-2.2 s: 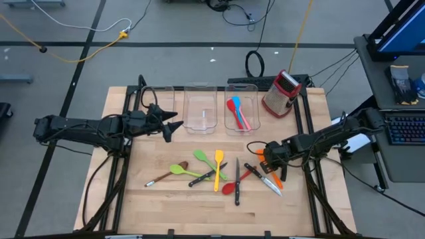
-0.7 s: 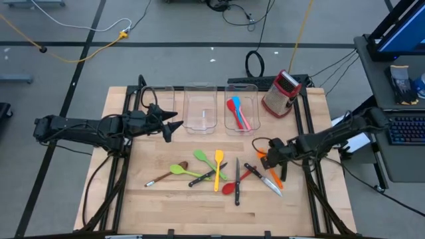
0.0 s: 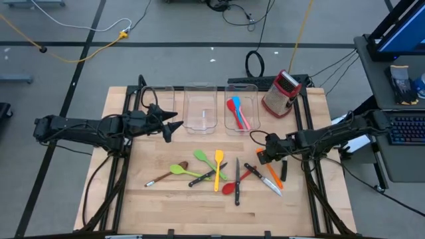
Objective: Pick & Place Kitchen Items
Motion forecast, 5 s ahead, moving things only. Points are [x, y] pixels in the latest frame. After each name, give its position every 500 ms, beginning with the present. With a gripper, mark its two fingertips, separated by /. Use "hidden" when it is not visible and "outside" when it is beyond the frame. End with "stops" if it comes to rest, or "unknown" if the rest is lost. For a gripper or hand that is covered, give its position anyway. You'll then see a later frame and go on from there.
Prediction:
orange silicone spoon: [269, 167] [269, 167] [269, 167] [269, 167] [269, 167] [269, 167] [267, 168] [268, 168] [274, 167] [258, 151] [245, 118]
robot's right gripper: [261, 159]/[265, 158] [258, 158]/[264, 155] [258, 159]/[266, 156] [258, 159]/[266, 157] [259, 157]/[266, 154] [266, 156]/[273, 153] [267, 155]/[269, 154] [267, 155]/[267, 154] [265, 156]/[265, 155] [245, 137]/[246, 137] [245, 98]/[245, 98]

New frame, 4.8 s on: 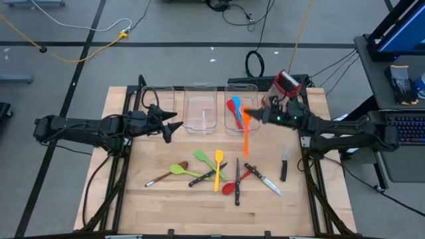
orange silicone spoon: [246, 127] [242, 104] [241, 108] [240, 111] stops
robot's left gripper: [178, 114]/[183, 122] [177, 112]/[183, 121] [177, 112]/[183, 121] [177, 112]/[183, 121] [177, 112]/[183, 121] [177, 112]/[183, 121] [177, 111]/[183, 120] [179, 115]/[184, 123] [194, 124]/[200, 132] [211, 138]/[219, 146] [212, 167]/[222, 169]
robot's right gripper: [244, 109]/[244, 109] [242, 87]/[243, 87] [236, 88]/[237, 88] [237, 97]/[238, 97] [235, 98]/[238, 98] [230, 94]/[233, 93] [228, 101]/[230, 99] [233, 118]/[234, 116] [248, 122]/[248, 119] [262, 125]/[262, 122] [264, 127]/[264, 124]

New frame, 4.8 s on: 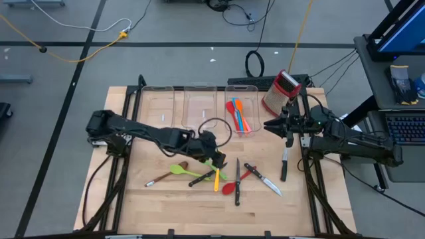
robot's left gripper: [214, 157]/[223, 161] [213, 175]/[224, 176] [213, 178]/[224, 178] [214, 181]/[225, 182] [214, 181]/[225, 182] [215, 181]/[226, 182] [214, 183]/[225, 184] stops

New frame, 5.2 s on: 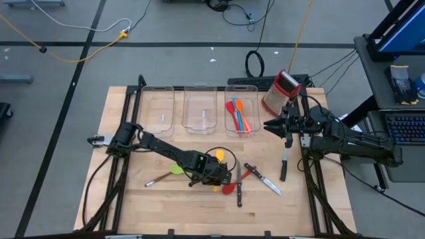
yellow silicone spatula: [218, 169] [220, 168] [228, 164] [237, 149] [248, 119] [254, 101] [256, 98] stops
robot's left gripper: [217, 184]/[220, 184] [220, 184]/[221, 184] [221, 186]/[223, 186] [238, 167]/[239, 168] [241, 135]/[243, 135] [247, 121]/[249, 122] [250, 120]/[251, 120] [253, 120]/[254, 121] [253, 120]/[254, 120] [251, 118]/[252, 119] [235, 123]/[242, 131]
robot's right gripper: [264, 127]/[264, 124] [264, 127]/[264, 124] [264, 127]/[264, 124] [263, 128]/[262, 124] [260, 121]/[261, 118] [253, 116]/[254, 110] [251, 110]/[253, 103] [248, 108]/[249, 102] [248, 104]/[248, 104] stops

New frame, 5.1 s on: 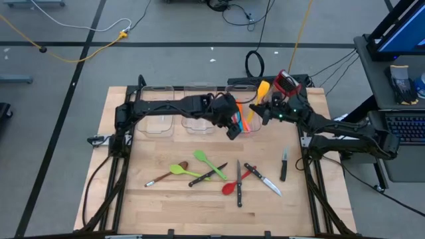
yellow silicone spatula: [257, 100] [258, 101] [256, 101] [244, 104] [242, 106] [243, 108] [243, 108] [241, 111] stops
robot's left gripper: [232, 121]/[239, 130] [230, 102]/[238, 113] [231, 98]/[237, 108] [219, 99]/[224, 111] [196, 108]/[201, 120] [183, 104]/[188, 116] stops
robot's right gripper: [250, 105]/[250, 105] [250, 106]/[251, 106] [249, 106]/[249, 106] [238, 109]/[238, 108] [238, 110]/[238, 110] [239, 114]/[240, 113] [240, 114]/[240, 114] [239, 114]/[241, 113] [236, 108]/[239, 107] [236, 108]/[236, 108] [240, 110]/[240, 110]

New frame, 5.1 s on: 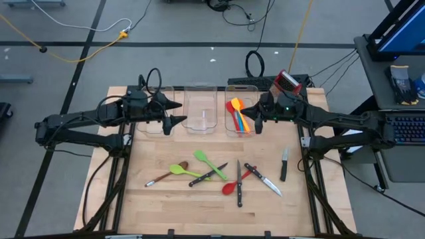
robot's left gripper: [183, 105]/[187, 116] [186, 107]/[190, 117] [201, 127]/[205, 134] [207, 146]/[215, 153] [215, 162]/[227, 161] [211, 163]/[223, 160] [205, 163]/[217, 160] [201, 165]/[213, 160] [204, 163]/[215, 158] [203, 162]/[211, 158] [204, 162]/[207, 161]
robot's right gripper: [241, 111]/[241, 111] [252, 117]/[252, 117] [263, 125]/[263, 125] [268, 126]/[268, 126] [270, 129]/[270, 129] stops

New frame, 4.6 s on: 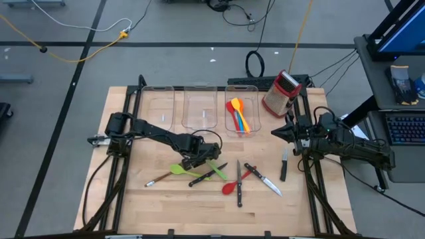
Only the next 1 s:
green silicone spatula: [210, 163] [209, 157] [208, 152]
lime green spoon: [187, 173] [186, 177] [184, 181]
brown wooden spoon: [168, 173] [167, 181] [166, 188]
robot's left gripper: [204, 163]/[211, 160] [205, 161]/[207, 161] [207, 155]/[208, 155]

